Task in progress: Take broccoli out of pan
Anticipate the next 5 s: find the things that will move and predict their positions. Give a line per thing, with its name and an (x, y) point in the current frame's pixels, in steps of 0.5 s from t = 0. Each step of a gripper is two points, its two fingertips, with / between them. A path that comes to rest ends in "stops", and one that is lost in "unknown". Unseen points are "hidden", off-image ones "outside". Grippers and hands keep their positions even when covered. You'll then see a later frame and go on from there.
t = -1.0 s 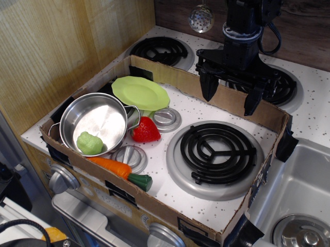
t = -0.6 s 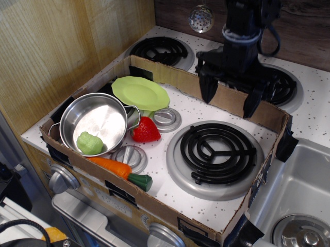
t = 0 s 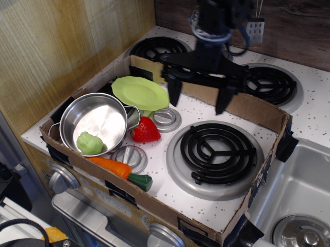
green toy broccoli: (90, 144) (90, 144) (90, 144) (90, 144) (92, 144) (98, 142) (87, 144) (95, 113) (150, 96) (184, 91) (177, 89)
black robot gripper: (174, 106)/(219, 114) (107, 101)/(152, 108) (70, 119)/(110, 123) (63, 134)/(101, 135) (75, 143)/(114, 143) (85, 144)/(115, 142) (80, 139)/(97, 141) (88, 108)/(107, 112) (143, 91)/(161, 94) (178, 87)/(194, 90) (172, 84)/(187, 88)

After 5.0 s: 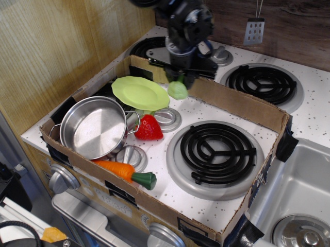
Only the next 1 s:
green toy broccoli: (177, 89) (175, 94) (177, 98)
black robot gripper: (172, 84)/(187, 88) (160, 81)/(180, 86) (153, 75)/(186, 84)

